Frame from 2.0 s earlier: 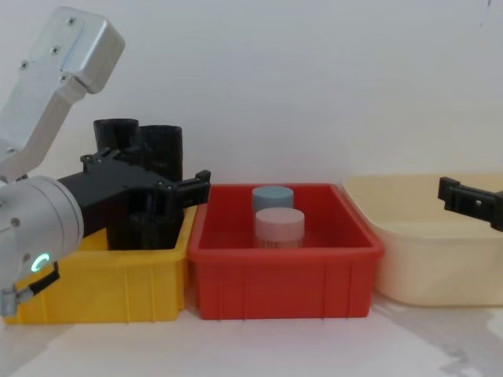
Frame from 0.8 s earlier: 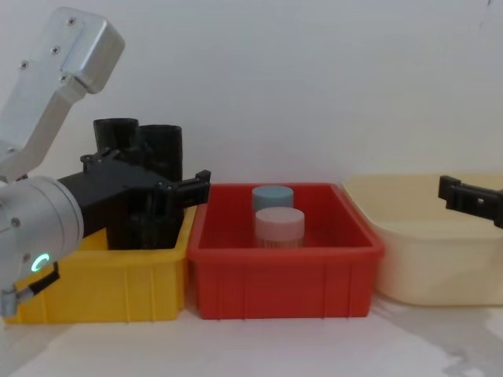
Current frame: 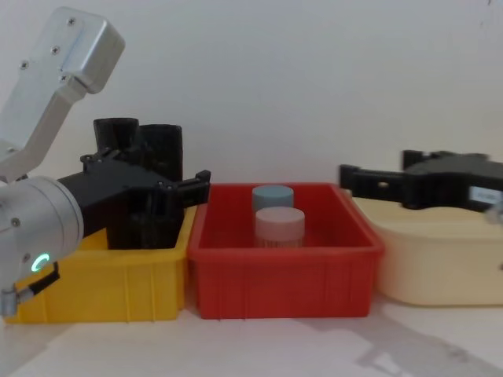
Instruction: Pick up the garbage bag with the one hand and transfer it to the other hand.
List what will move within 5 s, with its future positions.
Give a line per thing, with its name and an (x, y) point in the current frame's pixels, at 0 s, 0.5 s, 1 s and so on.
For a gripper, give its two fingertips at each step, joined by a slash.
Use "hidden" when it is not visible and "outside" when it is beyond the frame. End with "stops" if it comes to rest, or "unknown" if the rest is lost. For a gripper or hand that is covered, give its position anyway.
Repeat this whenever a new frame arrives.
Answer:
pink-lidded toothpick jar: (280, 242) (280, 242) (280, 242) (279, 242) (278, 242) (284, 230) (318, 171) (377, 132) (438, 180) (477, 226) (478, 228)
robot's left gripper: (144, 148)/(210, 173) (144, 148)/(210, 173) (144, 148)/(210, 173) (144, 148)/(210, 173) (144, 148)/(210, 173) (144, 148)/(210, 173) (144, 148)/(210, 173) (144, 148)/(210, 173) (144, 148)/(210, 173) (144, 148)/(210, 173) (151, 138)/(217, 163)
robot's right gripper: (340, 175)/(399, 157) (278, 187)/(333, 166) (255, 209)/(306, 182) (247, 227)/(295, 195) (250, 230)/(286, 202) (253, 227)/(283, 204) (282, 158)/(314, 138) (356, 85)/(391, 67) (407, 127)/(443, 108) (412, 164)/(462, 134) (416, 173)/(466, 143)

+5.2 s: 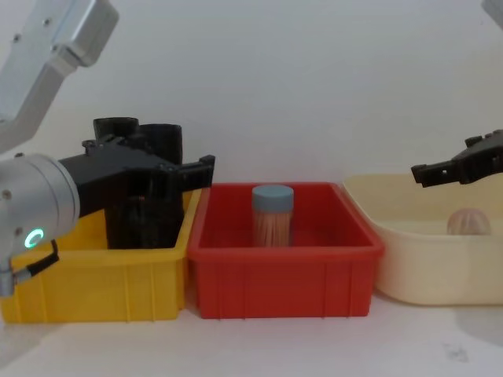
black garbage bag roll: (161, 202) (161, 202) (161, 202) (162, 202) (167, 201) (170, 187) (168, 149) (165, 112) (198, 93) (265, 85) (306, 77)
robot's left gripper: (148, 135)/(214, 157) (128, 125)/(194, 142) (124, 125)/(187, 136) (143, 138)/(201, 143) (172, 155)/(215, 157) (185, 159)/(211, 160) (184, 120)/(206, 121) (170, 60)/(190, 61) (209, 44)/(228, 43) (278, 35)/(296, 30) (330, 23)/(347, 15)

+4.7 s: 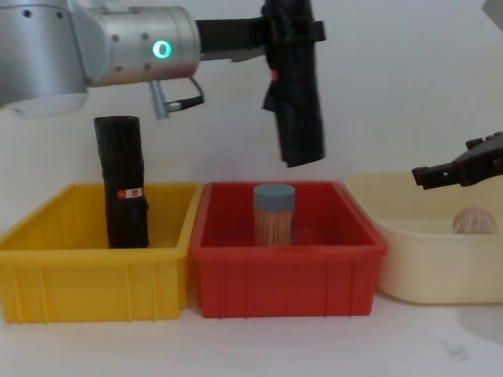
black garbage bag roll: (295, 80) (314, 76) (333, 71) (342, 68) (335, 67) (334, 66) (334, 66) (335, 68) (354, 84) (407, 110) (413, 203)
robot's left gripper: (303, 30)/(320, 23) (340, 20)/(357, 11) (350, 16)/(367, 7) (353, 15)/(370, 6) (354, 15)/(371, 6) (355, 14)/(372, 5) (354, 15)/(371, 6) (354, 15)/(373, 5) (345, 20)/outside (341, 22)/outside (341, 22)/outside
robot's right gripper: (417, 176)/(467, 146) (397, 157)/(446, 128) (361, 100)/(410, 78) (332, 106)/(378, 86) (302, 129)/(345, 109) (286, 128)/(331, 110) (289, 122)/(324, 110) (293, 119)/(319, 110) (319, 135)/(344, 125) (381, 156)/(406, 145) (412, 170)/(454, 150)

